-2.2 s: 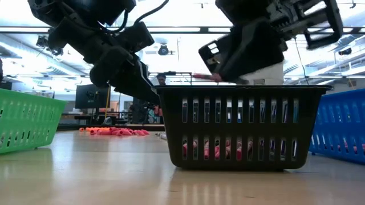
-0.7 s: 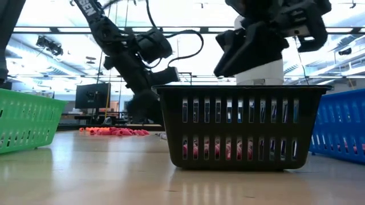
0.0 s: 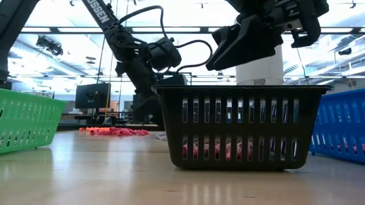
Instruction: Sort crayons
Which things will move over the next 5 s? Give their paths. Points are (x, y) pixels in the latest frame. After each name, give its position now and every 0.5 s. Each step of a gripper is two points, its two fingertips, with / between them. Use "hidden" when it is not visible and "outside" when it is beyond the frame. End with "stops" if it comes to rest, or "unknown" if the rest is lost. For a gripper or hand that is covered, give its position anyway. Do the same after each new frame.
grey marker with dark cap: (164, 136) (163, 136) (181, 111) (204, 77) (221, 25) hidden hidden hidden hidden (306, 36) hidden
robot's left gripper: (179, 137)/(176, 140) (177, 139)/(175, 141) (175, 133)/(175, 133) (204, 91)/(204, 91) (223, 22)/(223, 21) outside outside outside (223, 9)/(226, 5) (205, 62)/(206, 66) (204, 66)/(206, 68)
robot's right gripper: (216, 66)/(209, 66) (217, 75)/(212, 75) (225, 80)/(222, 78) (226, 37)/(227, 37) (239, 16)/(240, 21) (221, 17)/(223, 18) (215, 1)/(217, 4) (215, 2)/(216, 2) (240, 17)/(239, 19) (302, 51)/(301, 54) outside

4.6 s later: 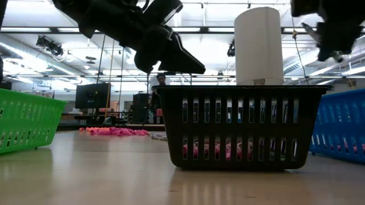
robot's left gripper: (203, 67)/(204, 71) (206, 63)/(208, 65) (214, 58)/(215, 59) (216, 49)/(218, 51) (216, 53)/(217, 54) (211, 66)/(212, 68) (203, 82)/(203, 84) (191, 97)/(191, 100) (182, 103)/(181, 107) (170, 113)/(169, 117) (156, 112)/(153, 116)
robot's right gripper: (321, 56)/(320, 59) outside outside outside outside (293, 72)/(294, 74) (253, 77)/(253, 77) (229, 71)/(228, 73) (224, 88)/(224, 90) (222, 96)/(222, 97) (214, 103)/(214, 104)

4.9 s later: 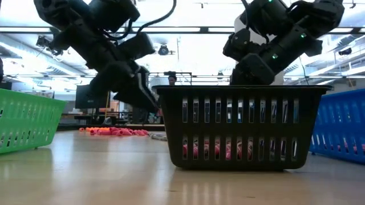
grey marker with dark cap: (160, 136) (160, 136) (160, 136) (160, 136) (160, 136) (160, 135) (161, 135) (162, 124) (161, 105) (164, 81) (177, 61)
robot's left gripper: (159, 108)/(157, 112) (151, 118)/(147, 122) (153, 120)/(150, 124) (152, 125)/(147, 129) (163, 124)/(159, 127) (163, 135)/(159, 137) (158, 137)/(158, 138) (157, 130)/(157, 130) (161, 104)/(161, 105) (160, 87)/(159, 87) (178, 64)/(178, 63)
robot's right gripper: (214, 105)/(214, 106) (214, 105)/(214, 105) (215, 106)/(214, 105) (214, 105)/(213, 104) (212, 102)/(211, 102) (212, 101)/(211, 102) (212, 102)/(211, 102) (212, 101)/(211, 101) (212, 96)/(212, 96) (218, 96)/(218, 96) (205, 46)/(204, 49)

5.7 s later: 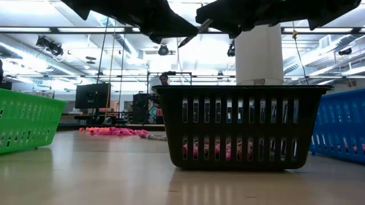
grey marker with dark cap: (195, 33) (194, 32) (193, 32) (201, 38) (221, 45) hidden hidden hidden hidden hidden hidden
robot's left gripper: (196, 33)/(196, 32) (199, 25)/(199, 25) (198, 26)/(199, 24) (193, 42)/(193, 40) (186, 57)/(185, 57) (186, 62)/(186, 62) (187, 62)/(186, 63) (188, 61)/(186, 62) (188, 62)/(186, 62) (185, 65)/(183, 67) (179, 75)/(175, 76)
robot's right gripper: (198, 12)/(197, 19) (198, 14)/(197, 18) (198, 17)/(198, 18) (202, 22)/(201, 24) (225, 32)/(225, 35) (290, 13)/(288, 19) outside outside outside outside (311, 68)/(309, 73)

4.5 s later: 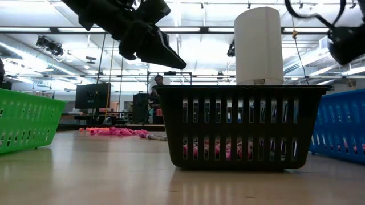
pink marker: (141, 134) (141, 134) (141, 134) (141, 134) (141, 134) (141, 134) (142, 134) (149, 126) (175, 94) (202, 61) (211, 35)
robot's left gripper: (185, 65)/(183, 67) (179, 75)/(175, 76) (162, 116)/(156, 120) (157, 129)/(150, 133) (153, 135)/(146, 139) (144, 138)/(135, 142) (139, 141)/(133, 143) (137, 142)/(136, 142) (151, 115)/(150, 115) (190, 76)/(190, 76) (205, 42)/(205, 42)
robot's right gripper: outside (311, 68)/(309, 73) (256, 66)/(255, 69) (249, 80)/(247, 81) (245, 74)/(243, 76) (245, 73)/(243, 76) (243, 71)/(241, 73) (243, 71)/(241, 73) (228, 59)/(228, 61) (205, 17)/(207, 21) (202, 3)/(204, 9)

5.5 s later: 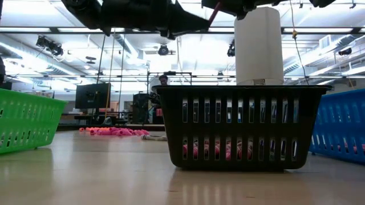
pink marker: (216, 11) (215, 7) (217, 6) (222, 9) (261, 12) (320, 19) (352, 50) hidden hidden hidden hidden
robot's left gripper: (209, 25)/(209, 24) (210, 13)/(210, 12) (210, 13)/(210, 13) (208, 29)/(209, 27) (199, 58)/(199, 57) (199, 59)/(199, 57) (199, 60)/(198, 58) (195, 67)/(194, 66) (190, 75)/(188, 75) (170, 112)/(165, 113) (158, 139)/(152, 139)
robot's right gripper: outside/(203, 2) outside (203, 1)/(203, 2) (209, 5)/(209, 6) (233, 14)/(232, 17) (316, 11)/(311, 17) (354, 60)/(349, 66) outside outside (304, 40)/(294, 51) (297, 41)/(288, 51)

